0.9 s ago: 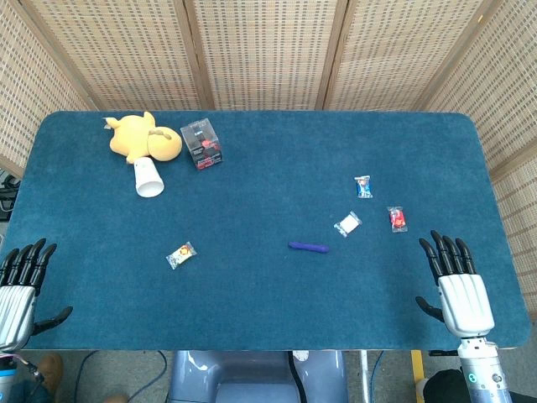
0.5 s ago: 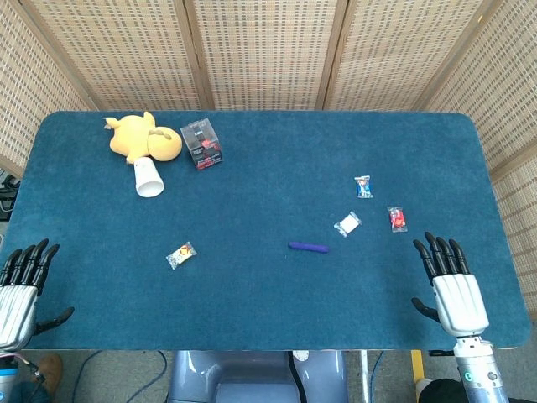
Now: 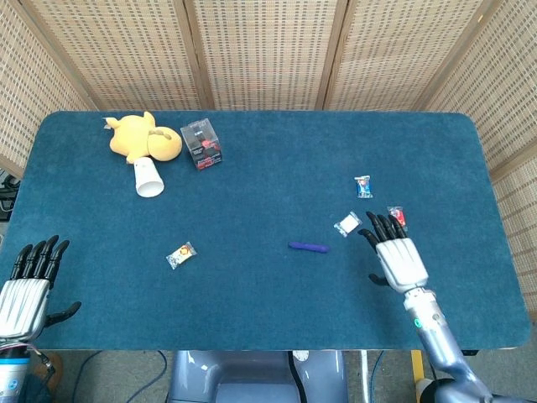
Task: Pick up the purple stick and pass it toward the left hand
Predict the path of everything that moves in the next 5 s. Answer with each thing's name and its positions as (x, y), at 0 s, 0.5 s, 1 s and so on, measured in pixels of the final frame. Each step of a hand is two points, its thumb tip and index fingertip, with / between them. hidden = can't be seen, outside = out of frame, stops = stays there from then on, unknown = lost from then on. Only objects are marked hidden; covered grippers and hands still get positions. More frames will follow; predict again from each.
purple stick: (308, 247) (308, 247) (308, 247) (308, 247) (308, 247) (309, 248) (289, 243) (257, 232) (242, 235) stops
left robot hand: (80, 303)/(68, 241) (83, 299)/(73, 238) (83, 299)/(73, 238) (82, 299)/(72, 238) (82, 299)/(72, 238) (84, 299)/(74, 238) (94, 284)/(94, 224) (134, 254)/(154, 200) (189, 245)/(207, 213) (222, 249)/(237, 224) (231, 246)/(243, 229)
right robot hand: (370, 275)/(359, 232) (329, 259)/(325, 236) (318, 256)/(315, 240) (314, 255)/(310, 242) (312, 254)/(310, 243) (313, 253)/(310, 243) (294, 248)/(291, 238) (261, 237)/(259, 228) (246, 239)/(244, 230) stops

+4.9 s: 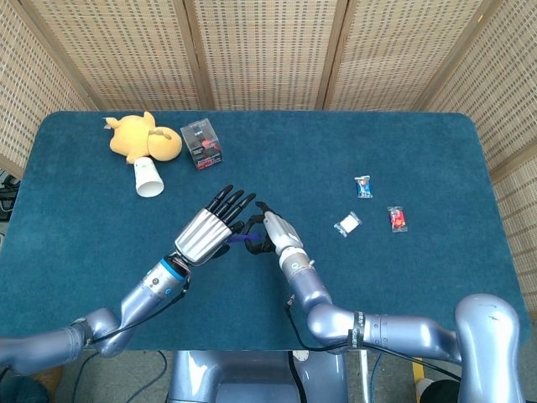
purple stick: (243, 238) (245, 238) (246, 238) (248, 238) (250, 238) (251, 239) (252, 239) (253, 239) (253, 238) (254, 238) (259, 235)
left robot hand: (229, 247)/(242, 228) (237, 244)/(248, 230) (240, 243)/(250, 231) (240, 241)/(248, 231) (241, 241)/(249, 232) (242, 245)/(250, 234) (243, 247)/(250, 235) (243, 247)/(250, 235) (243, 247)/(248, 235) (243, 244)/(249, 233) (243, 237)/(247, 228)
right robot hand: (247, 241)/(246, 233) (248, 241)/(248, 233) (250, 241)/(250, 233) (252, 240)/(251, 232) (254, 241)/(253, 232) (256, 240)/(255, 232) (257, 240)/(256, 232) (258, 240)/(257, 232) (258, 240)/(258, 232) (260, 240)/(259, 232) (265, 239)/(264, 231)

